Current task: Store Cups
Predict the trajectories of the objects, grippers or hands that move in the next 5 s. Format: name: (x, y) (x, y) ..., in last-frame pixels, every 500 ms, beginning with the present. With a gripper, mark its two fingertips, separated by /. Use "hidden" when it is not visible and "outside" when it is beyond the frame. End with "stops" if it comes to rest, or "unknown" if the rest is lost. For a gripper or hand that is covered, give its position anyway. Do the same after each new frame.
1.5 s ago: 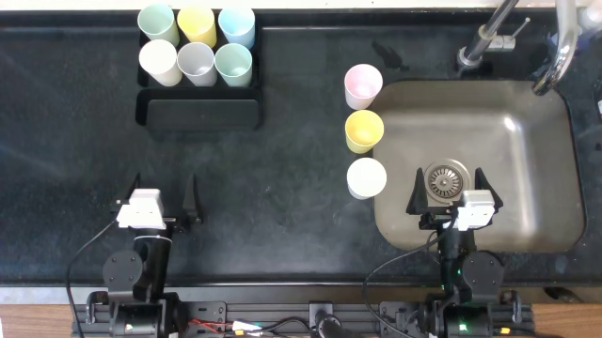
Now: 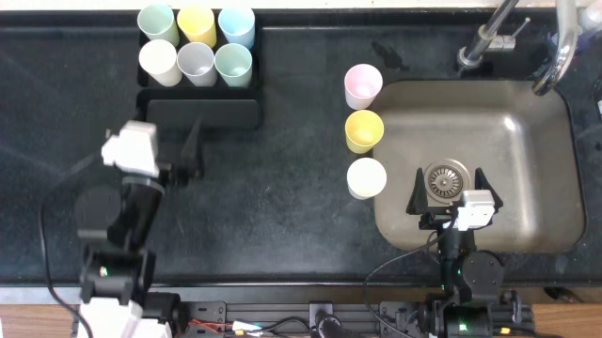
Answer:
pink cup: (363, 86) (363, 86) (363, 86) (363, 86) (363, 86) (363, 86) (363, 86) (362, 86) (358, 84) (342, 78) (283, 74)
robot's left gripper: (143, 107)/(198, 118) (229, 40)/(281, 61) (300, 37)/(349, 46) (325, 56)/(373, 57) (323, 65)/(369, 64) (319, 77)/(362, 77) (325, 79)/(357, 79) (333, 79)/(350, 79) (340, 79)/(343, 79) (332, 81)/(334, 81) (229, 30)/(231, 30)

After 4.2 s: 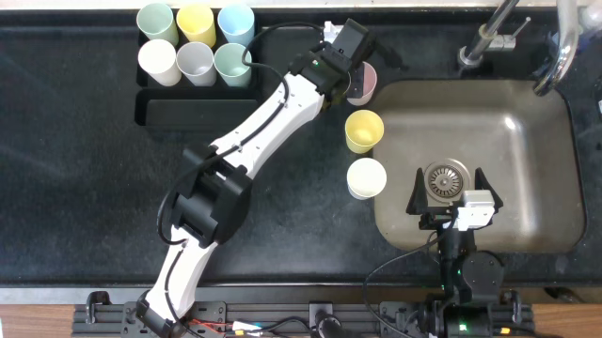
pink cup: (359, 83) (331, 74) (250, 74) (169, 73) (153, 81) (153, 90) (152, 94) (151, 95) (150, 96) (152, 98) (153, 100)
robot's left gripper: (341, 79)/(342, 79) (307, 67)/(309, 67) (179, 24)/(180, 24) (136, 78)/(138, 77) (129, 94)/(130, 93) (131, 98)/(132, 97) (136, 96)/(137, 96) (134, 101)/(135, 101) (128, 100)/(129, 99) (135, 102)/(137, 102) (134, 105)/(141, 102)

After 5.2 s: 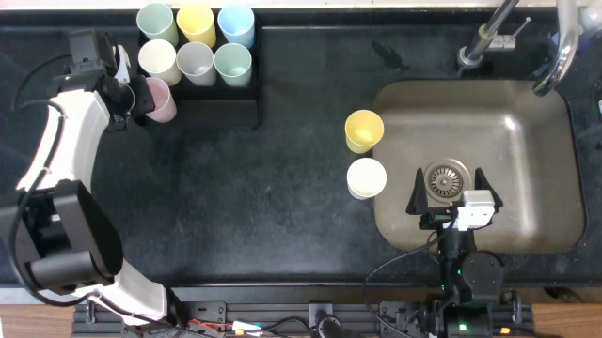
robot's left gripper: (129, 106)/(147, 100) (123, 106)/(149, 97) (104, 99)/(140, 84) (207, 78)/(246, 72) (281, 119)/(318, 117) (313, 134)/(351, 136) (319, 139)/(355, 141) (327, 133)/(362, 135) (330, 132)/(361, 133) (334, 129)/(346, 129) (342, 127)/(343, 127)

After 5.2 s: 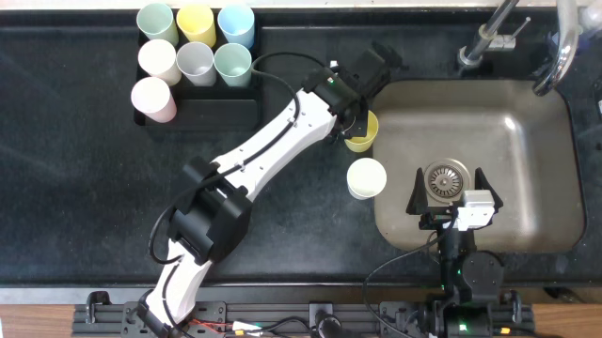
yellow cup: (360, 130) (356, 100) (270, 60) hidden hidden hidden hidden (192, 99) stops
robot's left gripper: (342, 127)/(344, 127) (333, 97)/(334, 97) (242, 76)/(243, 75) (201, 105)/(202, 104) (188, 110)/(188, 109) (191, 112)/(191, 111) (186, 113)/(186, 112) (190, 115)/(190, 114) stops

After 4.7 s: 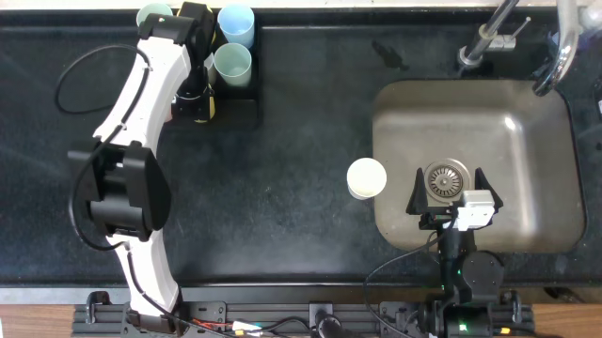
robot's left gripper: (193, 116)/(193, 115) (193, 116)/(193, 115) (194, 117)/(194, 112) (194, 124)/(193, 103) (193, 129)/(192, 106) (179, 112)/(175, 82) (111, 62)/(122, 10) (100, 75)/(152, 58) (104, 122)/(161, 117) (108, 147)/(165, 144) (122, 163)/(175, 162)

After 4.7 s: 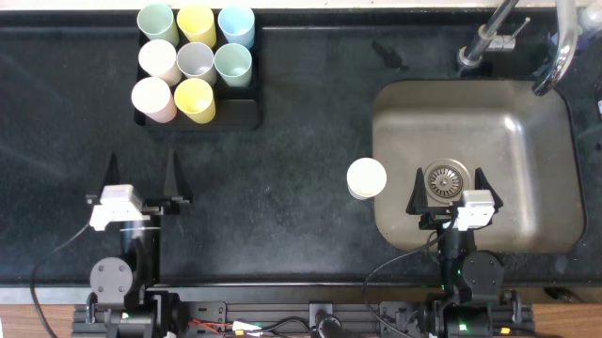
robot's left gripper: (115, 154)/(170, 152) (125, 166)/(177, 165) (137, 174)/(187, 173) stops
robot's right gripper: (422, 169)/(475, 168) (422, 169)/(475, 168) (422, 169)/(475, 168) (422, 169)/(475, 168) (422, 169)/(475, 168) (422, 169)/(475, 168) (422, 169)/(475, 168) (413, 152)/(465, 147) (410, 160)/(462, 171) (409, 155)/(461, 164) (401, 154)/(453, 152)

